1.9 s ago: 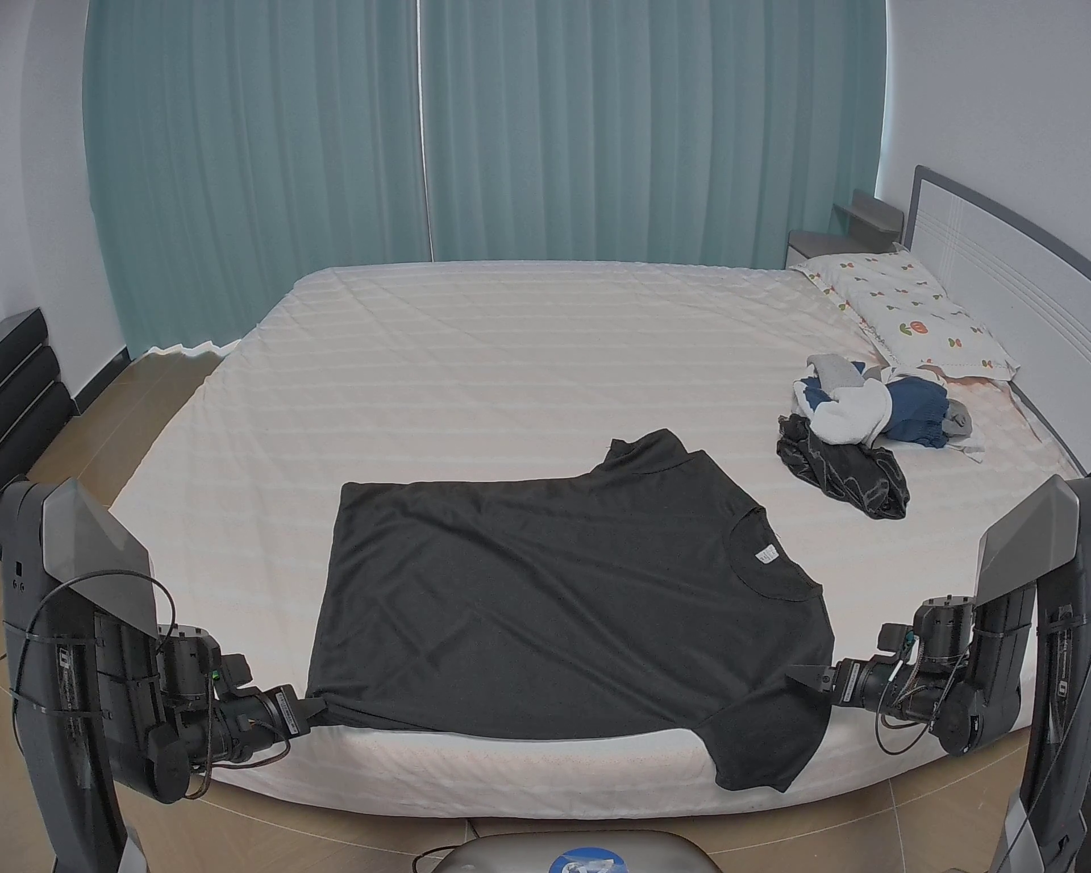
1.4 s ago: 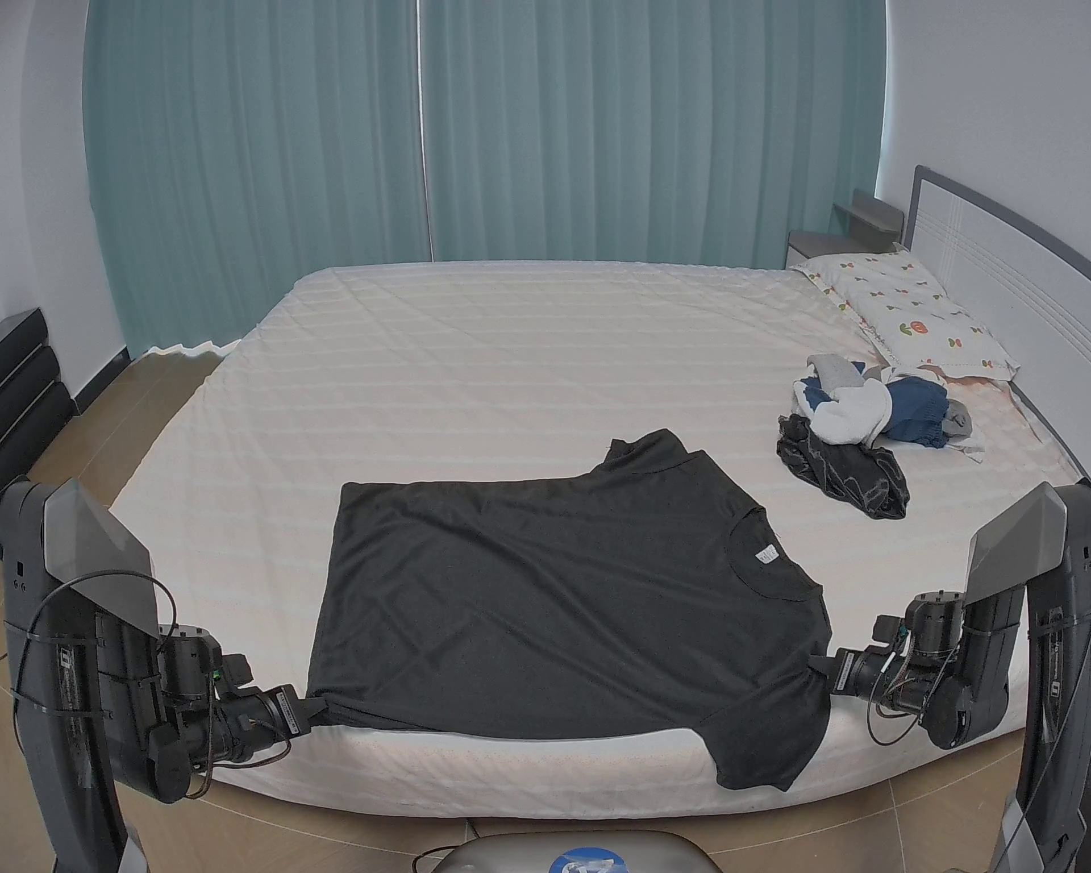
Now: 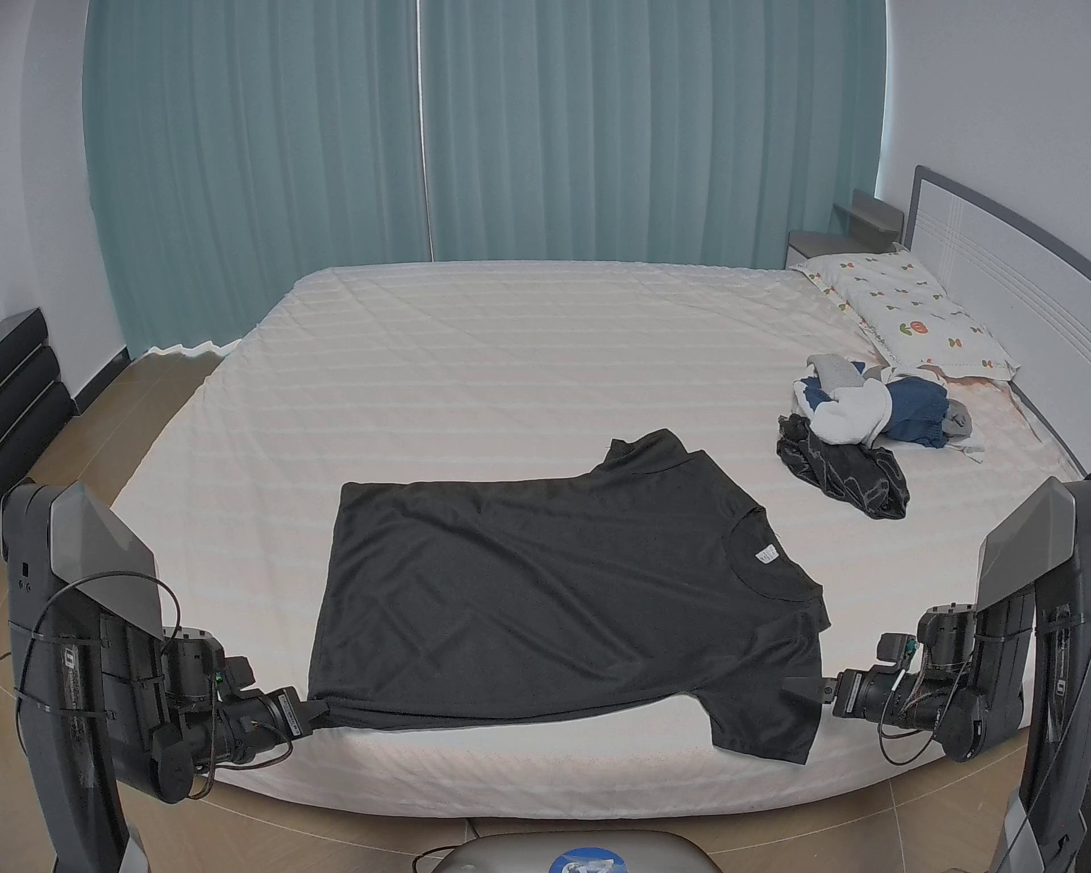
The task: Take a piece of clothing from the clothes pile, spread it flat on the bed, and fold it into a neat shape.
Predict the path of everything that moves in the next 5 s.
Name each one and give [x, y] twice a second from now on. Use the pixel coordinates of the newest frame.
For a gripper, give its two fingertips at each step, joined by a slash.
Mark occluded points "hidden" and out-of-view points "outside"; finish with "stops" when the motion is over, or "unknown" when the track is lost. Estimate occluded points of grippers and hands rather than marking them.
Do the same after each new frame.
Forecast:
black T-shirt: [580, 600] [580, 600] [579, 603] [575, 606] [568, 610] [564, 618] [561, 626] [559, 628] [558, 619] [558, 604] [559, 590]
robot's left gripper: [322, 706]/[325, 705] [322, 705]/[325, 704] [317, 705]/[320, 704] [300, 691]/[303, 690] [281, 698]/[285, 697] [273, 707]/[277, 707] [265, 733]/[269, 733] [261, 742]/[265, 743] [264, 708]/[268, 708] [272, 659]/[275, 657] [269, 644]/[272, 642]
robot's right gripper: [789, 676]/[832, 681] [801, 682]/[806, 682] [812, 701]/[814, 701] [817, 728]/[819, 727] [817, 731]/[819, 731] [813, 748]/[815, 747] [812, 764]/[814, 763] [814, 770]/[816, 769] [827, 703]/[829, 703] [826, 682]/[827, 682] [832, 621]/[834, 621]

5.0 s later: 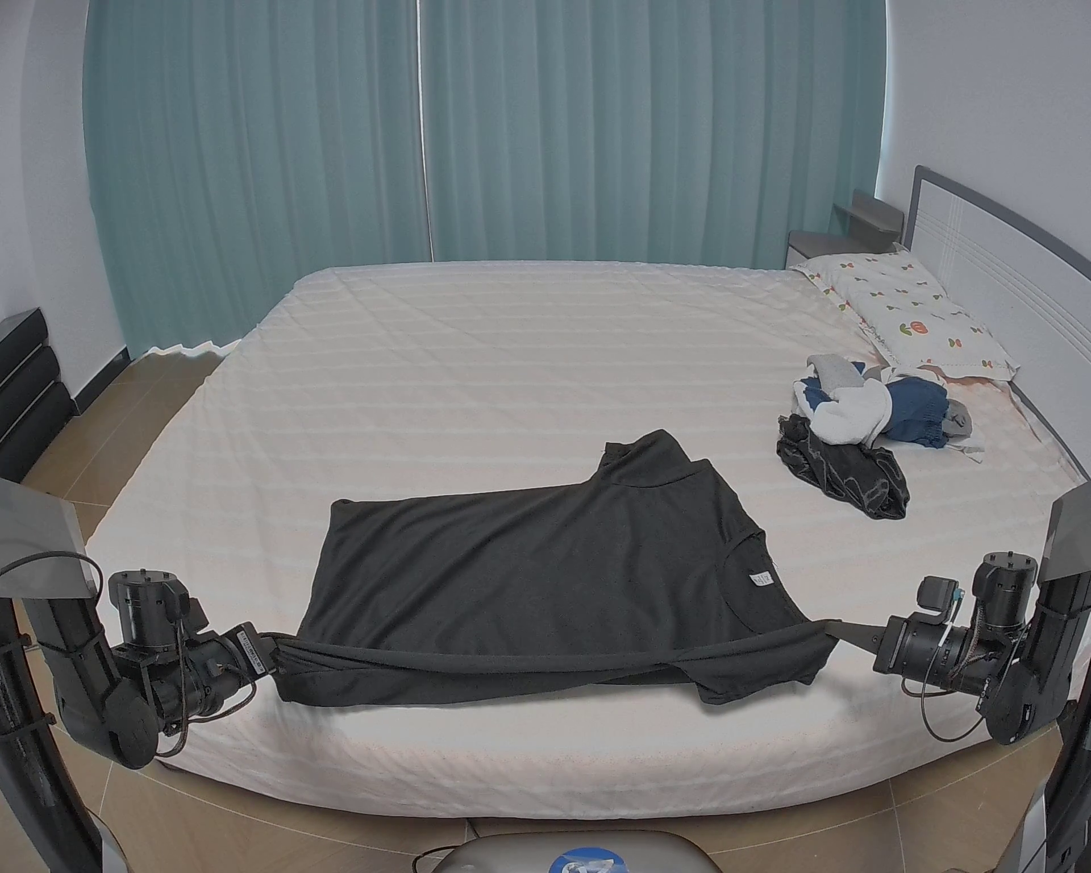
robot's left gripper: [269, 644]/[272, 642] [262, 632]/[265, 630] [250, 637]/[253, 635] [253, 620]/[256, 618] [274, 601]/[277, 600] [293, 589]/[296, 587] [306, 593]/[309, 591] [306, 600]/[312, 595] [280, 612]/[323, 569] [288, 612]/[330, 568] [307, 591]/[317, 580]
robot's right gripper: [832, 621]/[834, 621] [838, 630]/[839, 630] [834, 651]/[835, 651] [830, 627]/[832, 627] [808, 604]/[810, 604] [783, 588]/[785, 589] [777, 584]/[779, 584] [766, 588]/[775, 591] [767, 569]/[802, 597] [778, 573]/[807, 610] [773, 582]/[803, 618]

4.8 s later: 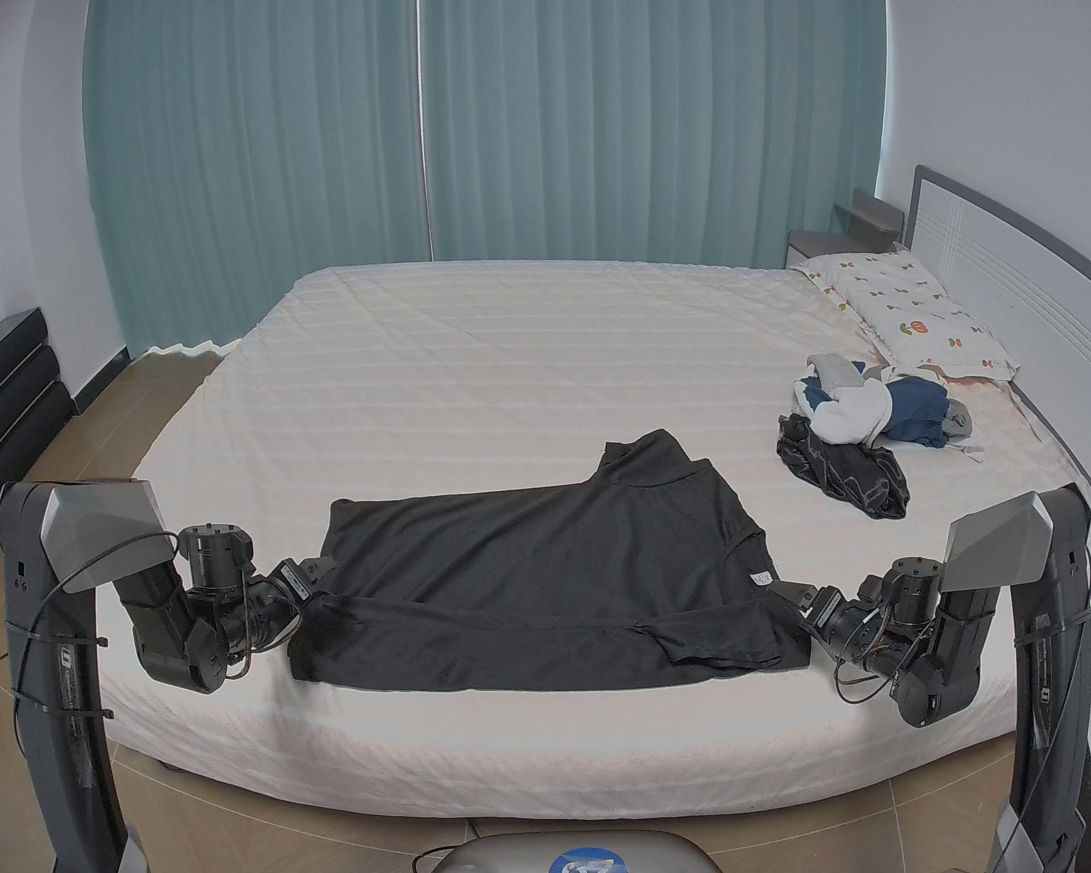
robot's left gripper: [294, 603]/[333, 563] [302, 588]/[305, 586] [302, 591]/[304, 589] [302, 592]/[304, 589] [302, 592]/[305, 589] [302, 592]/[304, 589] [302, 592]/[304, 589] [302, 596]/[306, 590] [277, 621]/[317, 576] [266, 621]/[304, 571] [265, 622]/[303, 573]
robot's right gripper: [774, 580]/[804, 617] [777, 575]/[813, 605] [749, 577]/[794, 596] [732, 576]/[775, 593] [734, 580]/[769, 594] [761, 575]/[763, 576] [770, 558]/[772, 559] [763, 565]/[773, 569] [773, 560]/[807, 591] [796, 563]/[823, 601] [795, 568]/[822, 606]

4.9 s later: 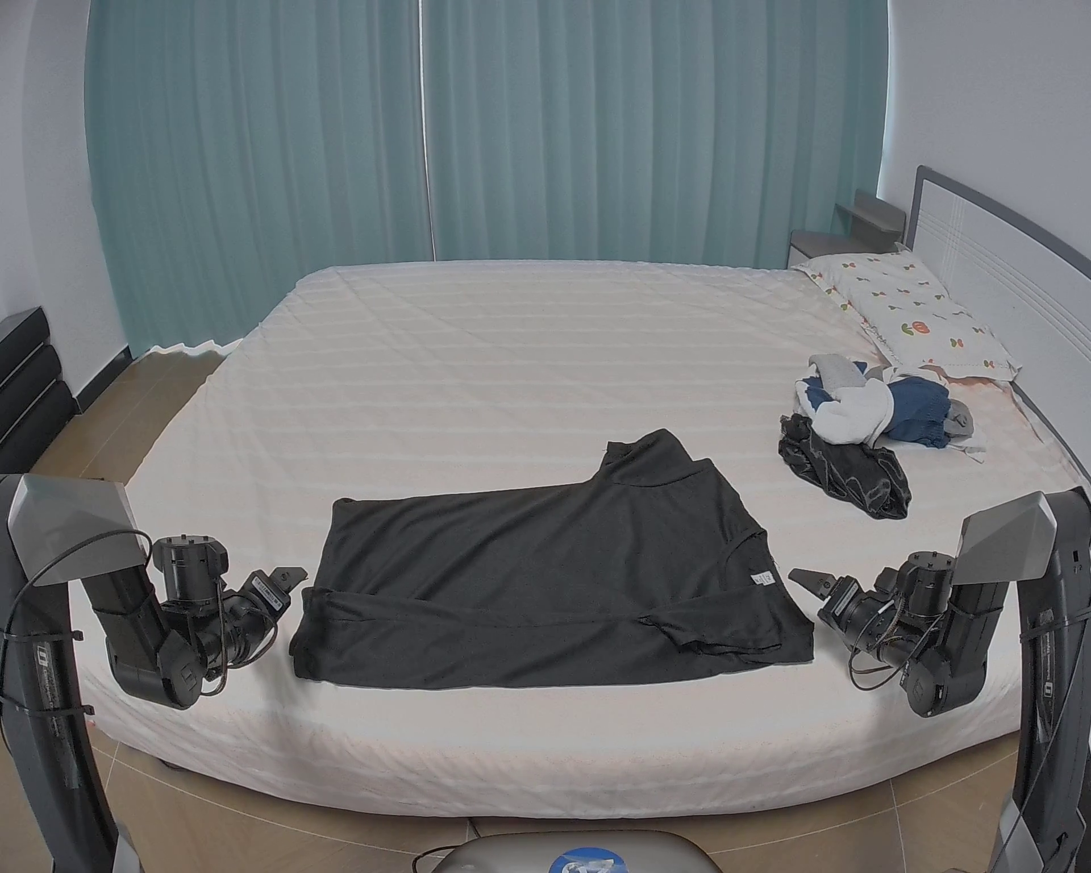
black T-shirt: [556, 581] [576, 587] [578, 601] [579, 616] stops
robot's left gripper: [265, 623]/[303, 573] [265, 623]/[304, 574] [269, 618]/[307, 568] [273, 582]/[312, 531] [310, 531]/[354, 488] [334, 555]/[379, 518] [342, 550]/[387, 513] [357, 535]/[368, 526] [347, 523]/[350, 520] [347, 527]/[349, 525] [343, 531]/[345, 528]
robot's right gripper: [795, 568]/[822, 606] [795, 566]/[822, 605] [798, 563]/[823, 603] [798, 563]/[824, 603] [792, 564]/[819, 604] [790, 566]/[817, 605] [790, 567]/[817, 606] [789, 568]/[817, 606] [769, 552]/[803, 586] [729, 480]/[779, 503] [722, 463]/[773, 484]

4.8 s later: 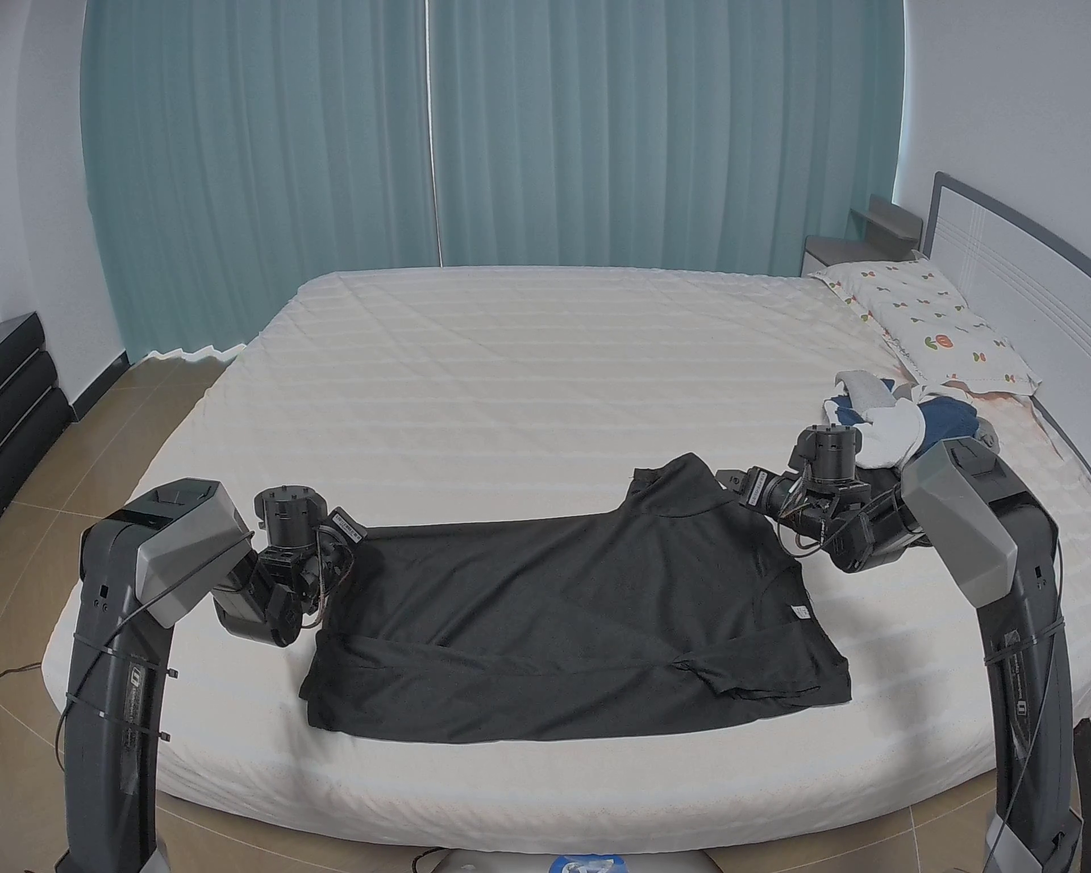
robot's left gripper: [345, 529]/[347, 526] [341, 532]/[343, 530] [340, 532]/[343, 529] [339, 526]/[341, 523] [326, 515]/[328, 512] [326, 512]/[328, 509] [319, 502]/[321, 500] [317, 506]/[319, 503] [316, 511]/[318, 509] [310, 511]/[311, 508] [310, 524]/[312, 521]
robot's right gripper: [723, 469]/[774, 490] [723, 471]/[773, 493] [732, 491]/[753, 501] [745, 484]/[748, 485] [761, 480]/[764, 481] [783, 492]/[786, 493] [775, 470]/[777, 472] [777, 480]/[780, 482] [790, 491]/[792, 493] [791, 488]/[793, 490] [787, 500]/[790, 501]

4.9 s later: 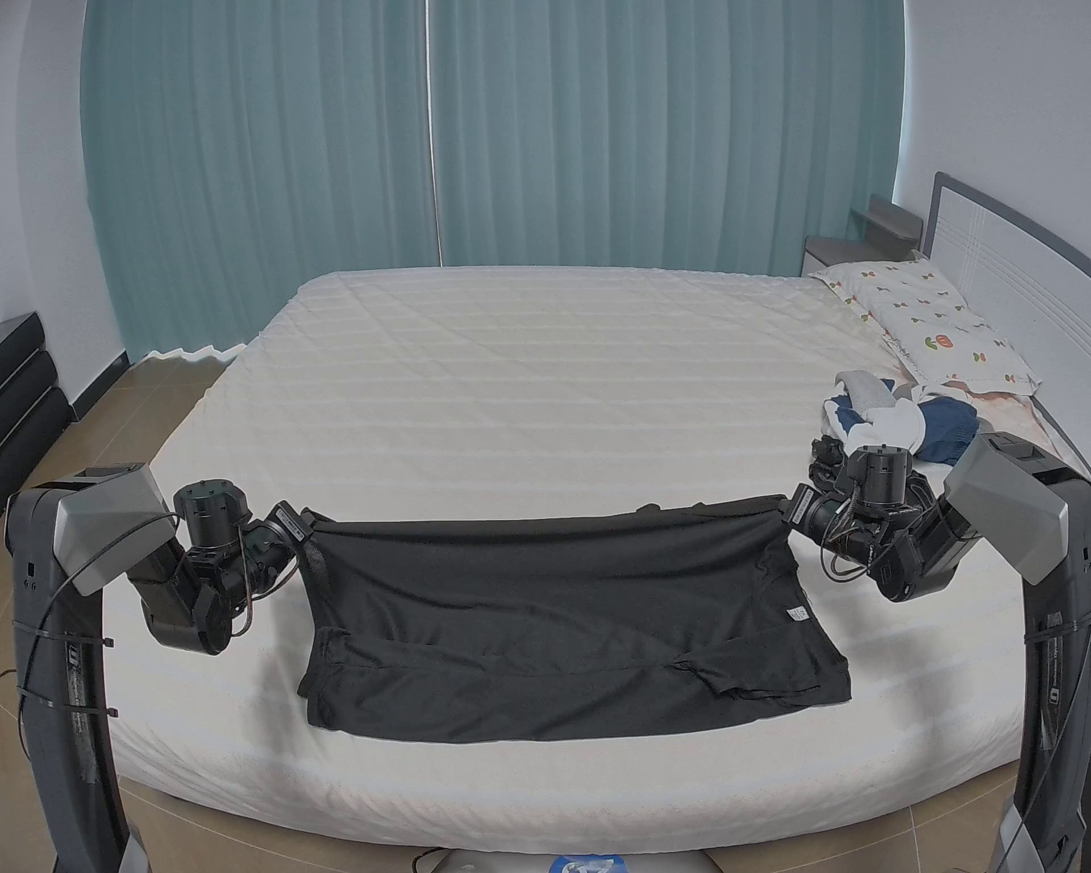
black T-shirt: [566, 621] [564, 616] [565, 617] [569, 633] [571, 648] stops
robot's left gripper: [308, 520]/[310, 517] [312, 509]/[314, 506] [309, 504]/[311, 501] [303, 535]/[305, 533] [304, 592]/[306, 591] [306, 632]/[309, 631] [286, 646]/[328, 634] [255, 601]/[295, 558] [279, 580]/[312, 529] [293, 568]/[325, 516] [304, 589]/[339, 540]
robot's right gripper: [788, 499]/[790, 500] [785, 492]/[787, 494] [782, 497]/[784, 499] [793, 520]/[795, 522] [795, 576]/[797, 577] [798, 615]/[800, 616] [778, 614]/[821, 624] [796, 556]/[838, 581] [775, 535]/[803, 577] [766, 531]/[794, 573] [766, 539]/[794, 580]

